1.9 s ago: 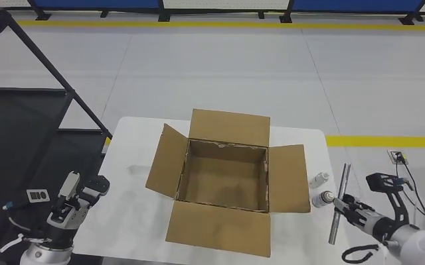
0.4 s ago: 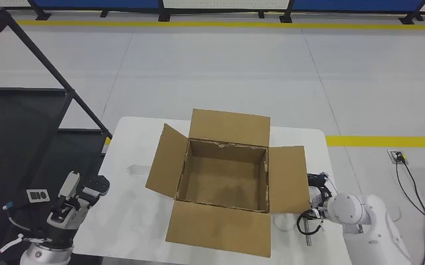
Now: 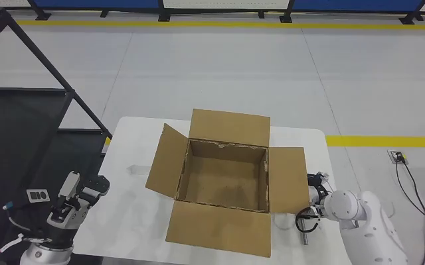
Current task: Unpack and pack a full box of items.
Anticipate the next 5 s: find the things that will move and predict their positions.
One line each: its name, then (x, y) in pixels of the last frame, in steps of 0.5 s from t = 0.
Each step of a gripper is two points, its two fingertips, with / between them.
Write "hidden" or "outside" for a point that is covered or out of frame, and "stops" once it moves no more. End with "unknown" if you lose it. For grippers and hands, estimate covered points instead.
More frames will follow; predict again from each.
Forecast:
cardboard box: (226, 181) (226, 181) (226, 181) (226, 181) (222, 181) (213, 182) (209, 182) stops
robot's right gripper: (296, 210)/(303, 211) (295, 203)/(305, 204) (312, 183)/(323, 186) (301, 173)/(306, 175) (295, 172)/(296, 172) (284, 169)/(284, 169) (278, 169)/(287, 172) (302, 174)/(323, 176) (300, 179)/(325, 177) (297, 236)/(333, 212) (293, 236)/(328, 215)

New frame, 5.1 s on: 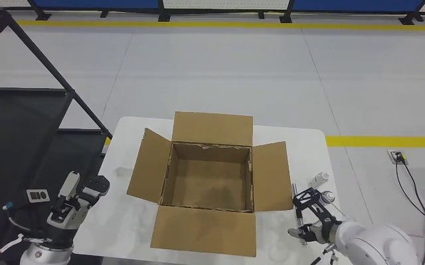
metal rod with black band: (299, 214) (299, 214) (299, 214) (299, 214) (299, 214) (299, 214) (314, 192) (312, 172) (243, 163) (209, 168) (198, 175)
robot's right gripper: (288, 233)/(322, 213) (282, 216)/(314, 207) (288, 218)/(313, 213) (290, 213)/(308, 211) (291, 214)/(306, 212) (292, 213)/(302, 212) (301, 202)/(302, 202) (320, 168)/(321, 168) (245, 163)/(246, 162) (198, 175)/(199, 174) (192, 174)/(193, 173)

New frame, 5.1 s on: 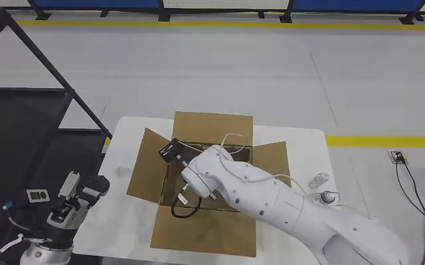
metal rod with black band: (196, 177) (203, 180) (210, 184) stops
robot's right gripper: (192, 174)/(193, 173) (204, 175)/(205, 174) (210, 181)/(211, 180) (204, 187)/(215, 175) (192, 177)/(203, 165) (189, 169)/(205, 154) (239, 176)/(281, 160) (303, 190)/(347, 200) (304, 190)/(342, 203) (317, 197)/(333, 203) (321, 194)/(335, 200)

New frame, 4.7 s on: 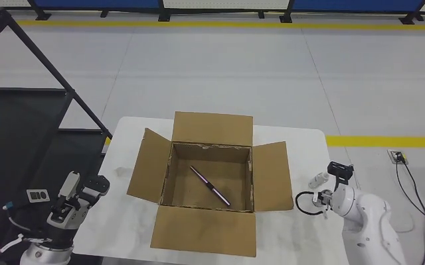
spray can: (323, 199) (326, 192) (317, 169) (255, 149) (225, 155) hidden hidden hidden (216, 167) stops
robot's right gripper: (319, 196)/(332, 201) (324, 192)/(338, 198) (320, 173)/(335, 177) (249, 151)/(263, 146) (214, 158)/(224, 149) (209, 175)/(218, 166) (210, 176)/(219, 168) (209, 172)/(223, 160) (237, 167)/(275, 152) (302, 164)/(344, 180) (307, 170)/(344, 189)

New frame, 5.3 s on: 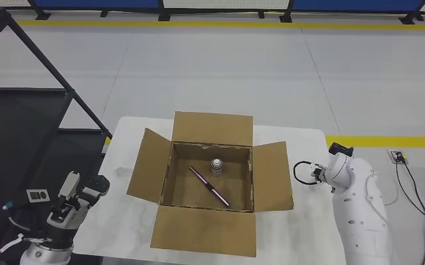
small white bottle: (319, 180) (319, 173) (276, 160) (240, 162) hidden hidden hidden (227, 182) stops
robot's left gripper: (103, 178)/(73, 174) (103, 178)/(73, 174) (103, 178)/(73, 174) (103, 178)/(73, 174) (103, 178)/(73, 174) (103, 178)/(73, 174) (103, 178)/(73, 174) (99, 178)/(73, 174) (120, 184)/(118, 174) (140, 189)/(143, 185) (161, 193)/(172, 190)
robot's right gripper: (310, 172)/(339, 188) (318, 169)/(325, 173) (295, 149)/(304, 149) (222, 164)/(228, 158) (219, 179)/(225, 173) (221, 183)/(227, 178) (216, 185)/(231, 172) (214, 172)/(252, 157) (219, 169)/(256, 158) (279, 167)/(300, 167) (265, 182)/(275, 166)

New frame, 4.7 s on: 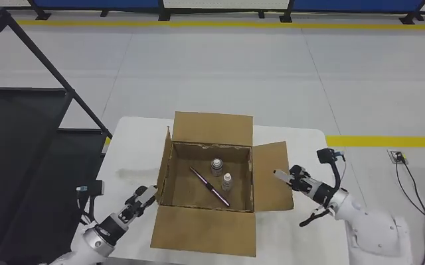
cardboard box: (214, 184) (210, 184) (208, 184) (208, 184) (208, 184) (208, 184) (208, 184) (208, 180) (209, 174) (209, 168) (210, 174)
robot's left gripper: (149, 191)/(155, 187) (166, 192)/(177, 189) (172, 192)/(183, 187) (171, 192)/(185, 185) (173, 193)/(188, 185) (156, 190)/(161, 184) (130, 232)/(133, 222) (154, 244)/(158, 231) (158, 241)/(156, 228) (160, 219)/(149, 200) (162, 203)/(156, 186)
robot's right gripper: (274, 172)/(292, 171) (256, 182)/(262, 164) (229, 177)/(236, 160) (217, 182)/(232, 160) (213, 184)/(232, 161) (219, 173)/(236, 154) (228, 154)/(244, 144) (253, 127)/(266, 131) (243, 125)/(254, 133) (254, 127)/(255, 130) (254, 131)/(253, 129)

